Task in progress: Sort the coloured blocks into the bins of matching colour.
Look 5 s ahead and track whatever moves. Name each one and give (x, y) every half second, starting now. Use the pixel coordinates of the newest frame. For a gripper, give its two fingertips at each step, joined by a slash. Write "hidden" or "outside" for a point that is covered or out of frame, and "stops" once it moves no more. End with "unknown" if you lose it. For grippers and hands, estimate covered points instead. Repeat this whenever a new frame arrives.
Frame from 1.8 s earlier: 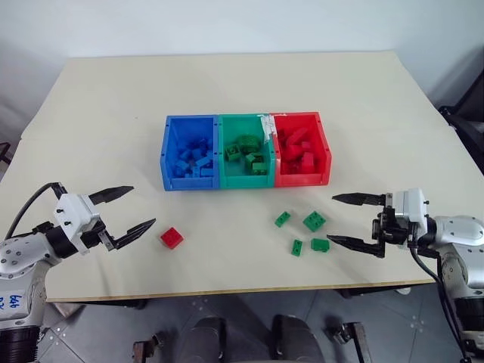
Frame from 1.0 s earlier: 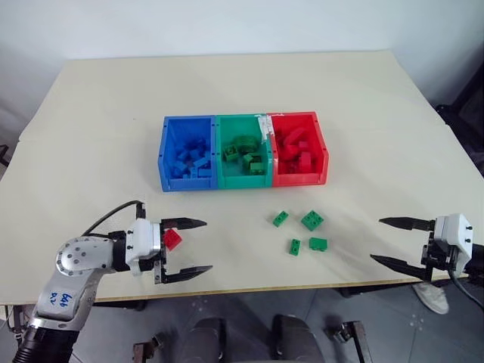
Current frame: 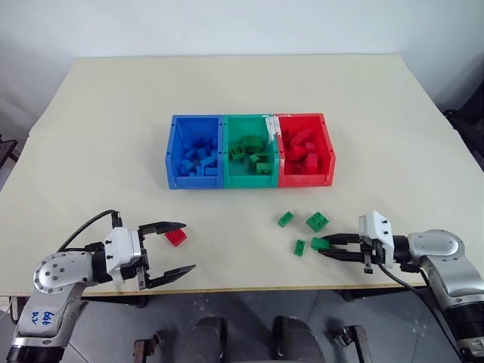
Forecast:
green rounded block: (321, 244) (273, 181) (239, 154) (233, 171) stops
green square block: (317, 222) (315, 221) (313, 221) (315, 222) (313, 220) (313, 220) (298, 199) (263, 152) (242, 152) (235, 165) (234, 165)
left gripper: (187, 225)/(196, 265) (157, 223)/(175, 257) (141, 222)/(164, 253) (173, 216)/(189, 251) (207, 211)/(215, 249) (200, 214)/(210, 250) (182, 216)/(196, 250) (160, 216)/(179, 246) (159, 211)/(180, 242) (188, 208)/(203, 242) (195, 207)/(208, 242)
right gripper: (321, 238)/(318, 251) (276, 176)/(270, 188) (255, 140)/(246, 160) (302, 170)/(292, 204) (342, 201)/(333, 236) (327, 207)/(320, 234) (303, 193)/(296, 209) (270, 151)/(261, 164) (275, 135)/(261, 156) (339, 174)/(324, 206) (340, 205)/(334, 240)

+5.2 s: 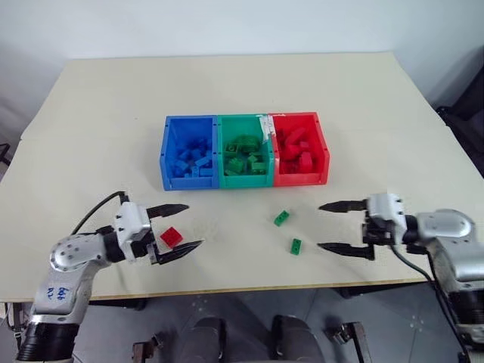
small green block: (296, 247) (294, 246) (291, 244) (254, 166) (244, 163) (246, 165) (238, 166) (246, 165) (238, 166) stops
small green block: (281, 219) (280, 218) (281, 218) (276, 218) (280, 219) (283, 219) (276, 217) (283, 219) (267, 189) (243, 159) (244, 160)
left gripper: (190, 206)/(203, 240) (178, 225)/(190, 264) (179, 222)/(191, 260) (160, 216)/(180, 248) (168, 216)/(187, 248) (190, 207)/(204, 243) (202, 209)/(212, 245) (181, 216)/(196, 251) (166, 205)/(185, 237) (154, 210)/(176, 240) (131, 226)/(155, 255)
right gripper: (318, 208)/(317, 244) (290, 229)/(294, 259) (286, 234)/(287, 251) (258, 150)/(247, 170) (275, 154)/(261, 184) (318, 191)/(311, 226) (321, 204)/(317, 238) (275, 206)/(275, 230) (268, 182)/(261, 196) (254, 133)/(240, 150) (275, 165)/(269, 193)

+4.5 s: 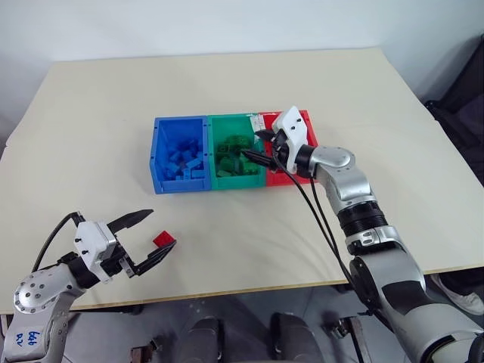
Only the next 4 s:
green rounded block: (223, 174) (226, 174) (229, 174) (232, 174) (236, 173) (240, 172) (240, 173) (241, 172) (228, 173)
green square block: (227, 165) (229, 165) (231, 164) (234, 164) (238, 164) (242, 163) (243, 164) (244, 163) (231, 164)
small green block: (237, 166) (239, 167) (241, 167) (244, 167) (248, 167) (252, 166) (253, 167) (253, 166) (240, 167)
small green block: (243, 159) (244, 160) (246, 161) (249, 161) (253, 161) (256, 160) (257, 161) (258, 160) (245, 161)
red square block: (164, 241) (166, 241) (168, 240) (171, 236) (175, 230) (219, 179) (330, 128) (304, 154) (290, 151)
left gripper: (154, 210)/(176, 240) (131, 226)/(155, 255) (108, 242)/(134, 269) (140, 236)/(161, 259) (161, 229)/(175, 242) (212, 175)/(224, 190) (321, 123)/(331, 139) (297, 116)/(313, 147) (191, 164)/(198, 197)
right gripper: (254, 133)/(240, 150) (275, 165)/(269, 193) (296, 198)/(298, 235) (308, 209)/(309, 249) (313, 209)/(310, 250) (337, 205)/(324, 242) (393, 203)/(356, 226) (391, 197)/(352, 220) (349, 198)/(327, 231)

